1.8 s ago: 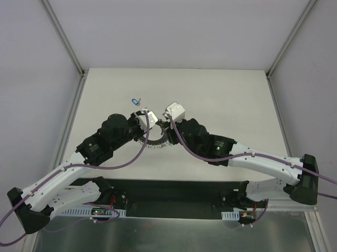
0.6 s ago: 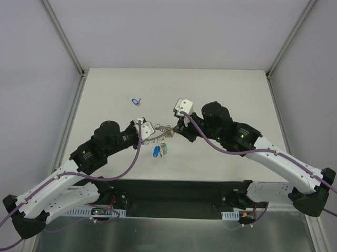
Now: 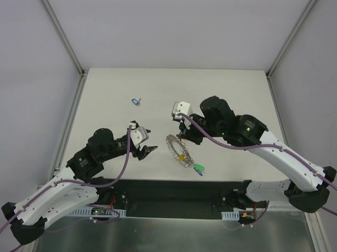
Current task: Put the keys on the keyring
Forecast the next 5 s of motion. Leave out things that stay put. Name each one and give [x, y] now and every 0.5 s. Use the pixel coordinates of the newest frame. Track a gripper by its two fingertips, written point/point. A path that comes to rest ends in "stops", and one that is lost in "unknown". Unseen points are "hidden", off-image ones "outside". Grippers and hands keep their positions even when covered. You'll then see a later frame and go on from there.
metal keyring disc with small rings and tagged keys: [180, 151] [182, 144] [175, 143] [176, 146] [176, 149] [178, 149] [181, 146] [183, 144] [181, 147] stops
key with yellow tag: [185, 139] [188, 140] [188, 140] [188, 140] [188, 140] [189, 140] [189, 140] [190, 140] [190, 141] [192, 142] [194, 142]
robot's left gripper: [152, 131]/[158, 145] [167, 132]/[171, 146] [175, 133]/[178, 145] [181, 135]/[183, 144] [180, 135]/[181, 136] [179, 133]/[181, 140] [181, 136]/[182, 139] [181, 137]/[182, 138] [181, 135]/[182, 138] [183, 138]/[183, 142] [184, 143]/[184, 144]
robot's right gripper: [179, 135]/[179, 135] [182, 136]/[182, 136] [183, 136]/[183, 135] [182, 135]/[182, 135] [182, 135]/[182, 134] [183, 135]/[183, 135] [184, 135]/[184, 135] [185, 135]/[185, 135] [185, 136]/[185, 136] [185, 139]/[185, 139] [185, 140]/[185, 140]

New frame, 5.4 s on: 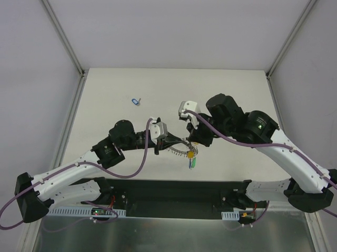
metal keyring disc with small rings and tagged keys: [182, 147] [183, 147] [185, 148] [186, 150] [186, 149] [182, 148] [181, 147] [182, 145] [180, 141] [178, 143] [175, 147]
robot's left gripper: [182, 140]/[182, 140] [177, 138]/[177, 139] [177, 136]/[179, 143] [182, 134]/[184, 145] [186, 134]/[188, 144] [186, 137]/[187, 139] [185, 133]/[187, 139] [185, 134]/[187, 139] [184, 138]/[184, 139] [180, 140]/[180, 140] [178, 141]/[178, 142]

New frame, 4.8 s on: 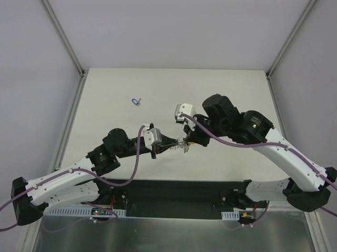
metal keyring disc with small rings and tagged keys: [175, 144] [176, 150] [183, 153] [181, 150] [186, 149] [181, 145] [180, 146] [182, 148] [184, 147] stops
robot's left gripper: [178, 141]/[178, 141] [177, 143]/[178, 144] [179, 143]/[180, 147] [178, 138]/[183, 155] [176, 133]/[181, 145] [181, 134]/[184, 141] [183, 135]/[185, 140] stops

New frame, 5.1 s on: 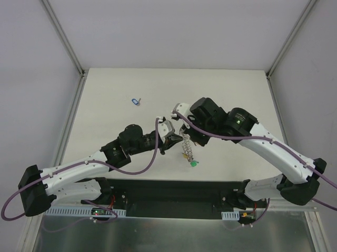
metal keyring disc with small rings and tagged keys: [187, 146] [181, 146] [178, 148] [181, 144] [183, 144] [183, 146] [183, 148] [181, 148] [180, 147] [180, 146] [181, 149]
key with yellow tag: [195, 143] [193, 146] [189, 146] [190, 141] [191, 141] [191, 142] [192, 143] [194, 143] [191, 144] [185, 146] [184, 147]
robot's left gripper: [183, 137]/[183, 137] [181, 138]/[182, 139] [182, 140]/[182, 141] [170, 134]/[175, 144] [177, 135]/[182, 146] [184, 136]/[187, 147] [186, 139]/[187, 142] [184, 140]/[184, 141] [182, 140]/[182, 141] [183, 139]/[183, 139] [182, 143]/[182, 143]
robot's right gripper: [193, 138]/[193, 138] [189, 142]/[189, 141] [183, 143]/[183, 143] [186, 136]/[187, 136] [188, 138]/[188, 138] [188, 138]/[188, 138] [186, 139]/[187, 139] [191, 137]/[191, 137] [190, 142]/[190, 142] [189, 146]/[193, 137] [188, 144]/[189, 138]

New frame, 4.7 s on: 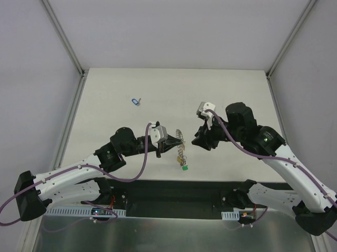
robot's right gripper: [192, 142]/[195, 136] [186, 146]/[186, 141] [185, 148]/[185, 145] [185, 147]/[185, 145] [185, 148]/[185, 146] [185, 148]/[185, 146] [186, 148]/[186, 148] [186, 145]/[186, 145] [189, 148]/[190, 143] [186, 146]/[186, 141] [184, 143]/[184, 143]

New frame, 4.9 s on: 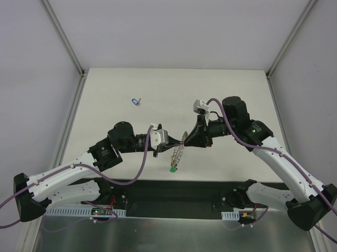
robot's left gripper: [182, 143]/[182, 143] [182, 141]/[182, 142] [182, 141]/[182, 142] [182, 141]/[182, 142] [182, 141]/[182, 142] [182, 142]/[182, 142] [181, 141]/[181, 142] [181, 142]/[182, 142] [180, 141]/[181, 146] [171, 140]/[173, 146] [177, 143]/[177, 144]

